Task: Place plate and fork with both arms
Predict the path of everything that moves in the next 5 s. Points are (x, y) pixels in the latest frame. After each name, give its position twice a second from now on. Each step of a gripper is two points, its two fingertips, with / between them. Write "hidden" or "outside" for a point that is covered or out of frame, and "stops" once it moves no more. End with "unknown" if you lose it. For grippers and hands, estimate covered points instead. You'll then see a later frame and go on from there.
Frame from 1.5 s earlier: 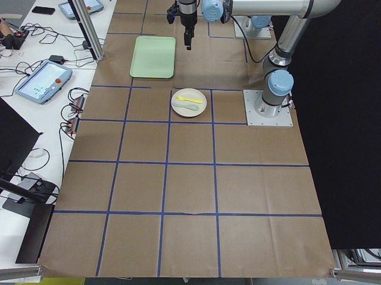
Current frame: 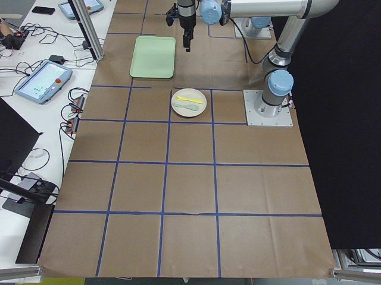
round white plate: (189, 103) (189, 103) (189, 103) (189, 103) (189, 103) (189, 103) (189, 103) (189, 103) (189, 103) (189, 103) (185, 96)
yellow plastic fork: (189, 100) (189, 100) (189, 100) (189, 100) (189, 100) (189, 100) (189, 100) (189, 100) (189, 100) (189, 100) (185, 93)
pale green spoon: (186, 107) (186, 107) (186, 107) (186, 107) (186, 107) (186, 107) (186, 107) (186, 107) (186, 107) (186, 107) (182, 100)
robot's left gripper: (188, 52)/(191, 40) (188, 58)/(190, 46) (187, 78)/(186, 65) (181, 98)/(182, 85) (184, 117)/(185, 103) (184, 124)/(186, 110) (186, 123)/(188, 109) (187, 123)/(189, 109) (188, 123)/(190, 111) (188, 119)/(189, 116) (188, 117)/(188, 116)

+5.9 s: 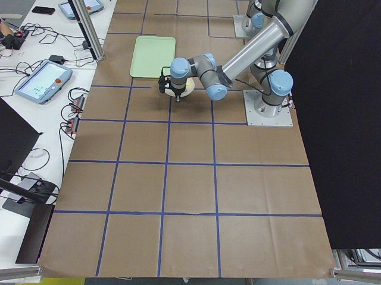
round white plate: (178, 84) (168, 74) (157, 63) (150, 55) stops
yellow plastic fork: (179, 82) hidden hidden hidden hidden hidden (150, 54) stops
pale green spoon: (176, 88) hidden hidden hidden hidden hidden (146, 59) stops
robot's left gripper: (177, 97)/(177, 96) (167, 76)/(167, 75) (158, 68)/(158, 68) (149, 69)/(149, 68) (147, 69)/(147, 67) (151, 68)/(152, 58) (165, 55)/(166, 43) (185, 42)/(186, 31) (188, 43)/(189, 32) (186, 42)/(187, 31) (186, 41)/(187, 29)
robot's right gripper: outside outside outside outside outside outside outside outside outside (164, 12)/(165, 3) (155, 32)/(157, 23)

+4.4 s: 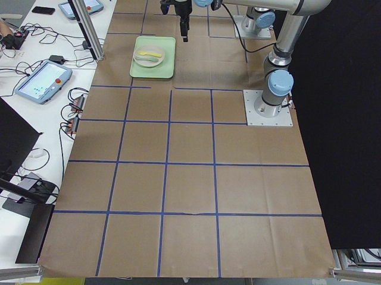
yellow plastic fork: (150, 54) (150, 54) (150, 54) (150, 54) (150, 54) (150, 54) (150, 54) (150, 54) (149, 52) (147, 49) (150, 41)
robot's right gripper: (168, 6)/outside (157, 26)/(158, 18) (152, 42)/(154, 32) (148, 50)/(150, 42) (149, 53)/(151, 48) (150, 56)/(151, 51) (149, 57)/(151, 52) (149, 57)/(150, 54) (148, 56)/(149, 54) (147, 52)/(147, 50) (150, 44)/(150, 42)

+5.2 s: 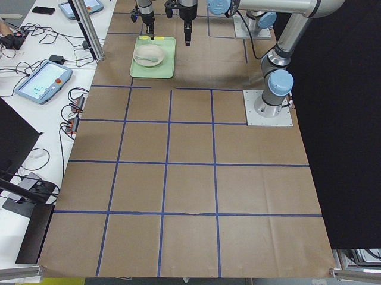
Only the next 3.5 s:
robot's right gripper: (151, 41)/(151, 40) (154, 40)/(154, 38) (153, 43)/(153, 41) (152, 43)/(153, 39) (153, 34)/(154, 25) (163, 13)/(163, 5) outside outside

